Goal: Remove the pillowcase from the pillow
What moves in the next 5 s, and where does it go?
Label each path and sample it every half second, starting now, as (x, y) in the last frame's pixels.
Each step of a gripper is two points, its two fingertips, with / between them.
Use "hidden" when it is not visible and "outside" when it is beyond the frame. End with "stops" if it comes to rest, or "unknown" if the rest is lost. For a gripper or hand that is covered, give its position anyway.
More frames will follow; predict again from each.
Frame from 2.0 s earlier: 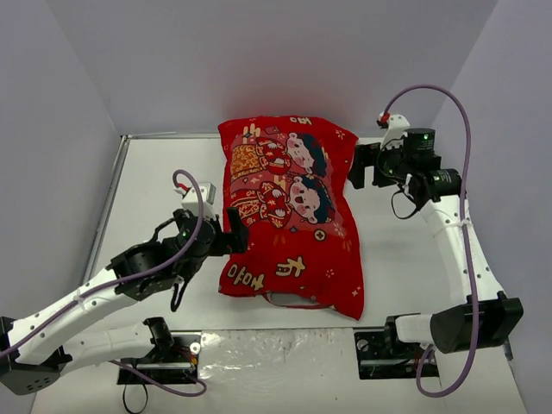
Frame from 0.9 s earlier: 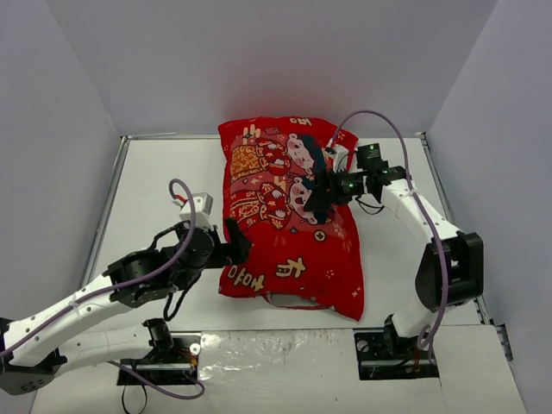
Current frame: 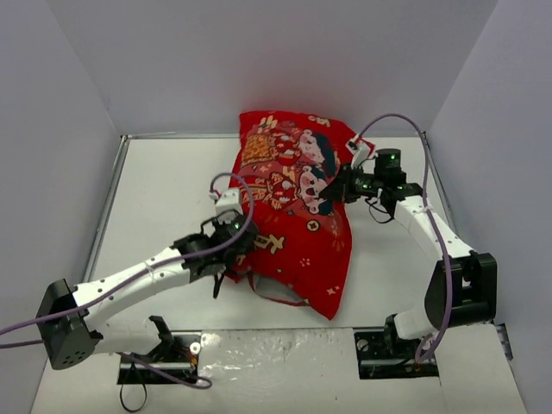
red patterned pillowcase: (292, 207) (351, 221) (348, 223) (348, 223) (348, 223) (355, 217) (361, 216) stops
robot's left gripper: (243, 235)/(247, 234) (257, 197)/(257, 197) (201, 220)/(224, 209) (216, 270)/(235, 262) (232, 276)/(250, 273) (249, 268)/(267, 267) (262, 259)/(281, 258) (279, 248)/(296, 246) (286, 243)/(304, 241) (280, 246)/(294, 241) (277, 245)/(292, 238)
robot's right gripper: (320, 195)/(320, 195) (332, 221)/(332, 221) (340, 207)/(356, 190) (321, 240)/(309, 212) (306, 237)/(305, 233) (323, 208)/(323, 208) (328, 209)/(328, 209) (329, 208)/(329, 208) (329, 209)/(329, 209) (328, 208)/(328, 208) (326, 205)/(326, 205)

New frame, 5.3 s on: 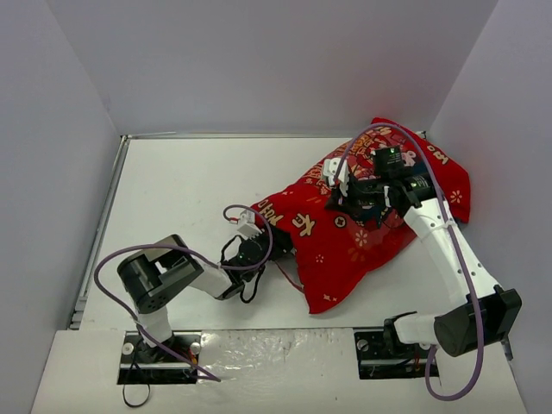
red patterned pillowcase: (362, 211) (336, 217) (299, 230) (291, 237) (288, 237) (284, 231) (282, 225) (284, 221) (287, 218) (289, 220) (328, 225)
white pillow: hidden hidden hidden hidden hidden hidden hidden hidden (279, 217) (281, 219) (322, 225)
robot's left gripper: (291, 236)/(298, 233) (270, 232)/(270, 232) (209, 248)/(209, 248) (212, 251)/(212, 251) (201, 253)/(201, 253) (197, 240)/(197, 240) (202, 228)/(202, 228) (199, 225)/(200, 224) (187, 217)/(187, 217) (193, 208)/(193, 208) (249, 240)/(249, 240)
robot's right gripper: (323, 208)/(323, 208) (328, 201)/(328, 201) (337, 182)/(337, 182) (337, 157)/(359, 154) (379, 206)/(392, 183) (390, 226)/(401, 210) (380, 230)/(388, 224) (397, 224)/(397, 224) (421, 224)/(421, 224) (404, 215)/(420, 203) (288, 199)/(298, 171)

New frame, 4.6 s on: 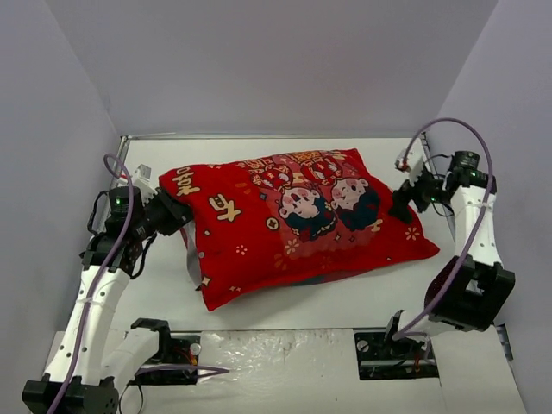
red patterned pillowcase: (289, 221) (337, 226) (338, 224) (337, 227) (336, 225) (330, 230) (333, 213) (325, 201) stops
white pillow: (282, 220) (331, 227) (332, 225) (322, 228) (299, 232) (292, 231) (303, 207) (300, 195) (299, 190) (299, 188) (284, 188)
robot's left gripper: (198, 211)/(198, 211) (255, 242)/(255, 242) (255, 238)/(255, 238) (245, 234)/(245, 234) (224, 255)/(224, 254) (204, 235)/(204, 235) (207, 182)/(207, 182) (211, 168)/(211, 168) (213, 162)/(213, 162) (211, 160)/(211, 160) (185, 155)/(185, 155)
robot's right gripper: (387, 211)/(402, 189) (270, 205)/(280, 180) (271, 199)/(273, 195) (282, 180)/(282, 180) (318, 164)/(318, 164) (327, 182)/(331, 175) (313, 210)/(316, 176) (303, 254)/(307, 219) (273, 260)/(276, 231) (278, 229)/(278, 229) (313, 263)/(313, 263)

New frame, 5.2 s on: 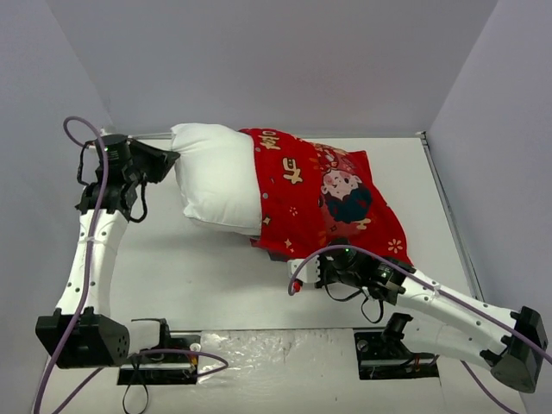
red patterned pillowcase: (323, 198) (319, 200) (304, 207) (290, 209) (289, 209) (289, 209) (289, 209) (289, 210) (289, 209) (289, 209) (294, 205)
white pillow: (277, 188) (264, 198) (254, 214) (246, 221) (246, 221) (246, 221) (246, 221) (246, 220) (245, 216) (244, 214) (245, 210)
robot's left gripper: (173, 154)/(173, 154) (164, 191)/(164, 190) (157, 210)/(157, 209) (142, 189)/(167, 170) (211, 235)/(242, 252) (221, 244)/(239, 273) (216, 237)/(231, 265) (216, 248)/(217, 249) (210, 234)/(211, 235) (205, 231)/(206, 232) (202, 217)/(203, 217)
robot's right gripper: (321, 260)/(321, 260) (368, 249)/(367, 229) (344, 228)/(351, 203) (375, 228)/(384, 210) (375, 219)/(382, 206) (375, 213)/(384, 199) (363, 205)/(373, 192) (359, 207)/(370, 194) (350, 193)/(363, 176) (331, 215)/(344, 196) (356, 197)/(356, 197)

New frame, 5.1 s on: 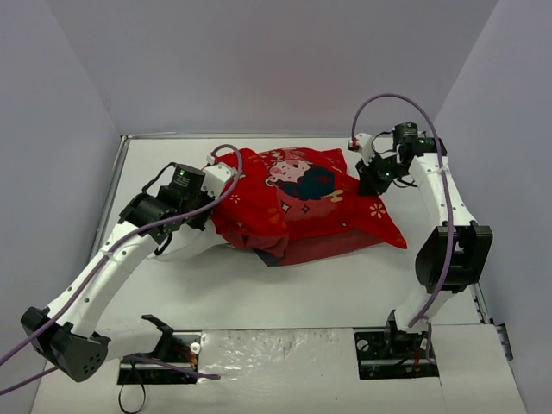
red patterned pillowcase: (295, 204) (301, 197) (316, 196) (315, 202) (319, 200) (318, 195) (319, 193) (325, 186) (333, 176) (335, 172) (336, 171)
white pillow: (245, 210) (247, 200) (253, 198) (260, 199) (265, 194) (268, 188) (269, 186) (281, 185) (299, 182) (303, 178) (304, 176)
robot's left gripper: (202, 213)/(204, 213) (179, 202)/(181, 203) (190, 193)/(191, 194) (227, 188)/(228, 188) (239, 172)/(240, 172) (243, 165)/(244, 165) (244, 164)/(245, 165) (223, 151)/(243, 156) (228, 173)/(244, 199) (240, 191)/(250, 217) (239, 171)/(252, 196)
robot's right gripper: (359, 193)/(359, 193) (406, 186)/(406, 186) (426, 186)/(426, 186) (392, 188)/(405, 168) (306, 227)/(306, 193) (298, 238)/(295, 204) (282, 227)/(286, 209) (309, 189)/(309, 189) (332, 173)/(332, 173) (332, 165)/(332, 165) (332, 168)/(332, 168)

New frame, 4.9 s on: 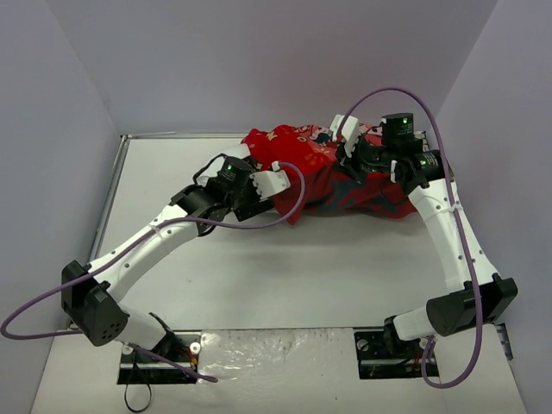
red patterned pillowcase: (336, 171) (336, 172) (336, 173) (341, 172) (349, 177) (337, 175) (324, 161) (304, 160) stops
white pillow: (304, 176) (303, 176) (301, 176) (286, 178) (272, 188) (265, 191) (262, 178) (254, 175) stops
robot's left gripper: (239, 177)/(251, 201) (234, 166)/(248, 191) (235, 181)/(241, 191) (219, 170)/(220, 170) (197, 166)/(197, 167) (202, 174)/(203, 174) (185, 152)/(200, 151) (201, 150)/(235, 162) (220, 233)/(251, 236) (184, 239)/(193, 212) (186, 231)/(194, 205)
robot's right gripper: (332, 167)/(332, 167) (332, 168)/(332, 168) (331, 169)/(331, 169) (347, 152)/(347, 152) (370, 142)/(370, 142) (345, 126)/(345, 126) (334, 117)/(358, 97) (368, 186)/(383, 162) (362, 186)/(378, 169) (356, 195)/(371, 179) (357, 190)/(372, 175)

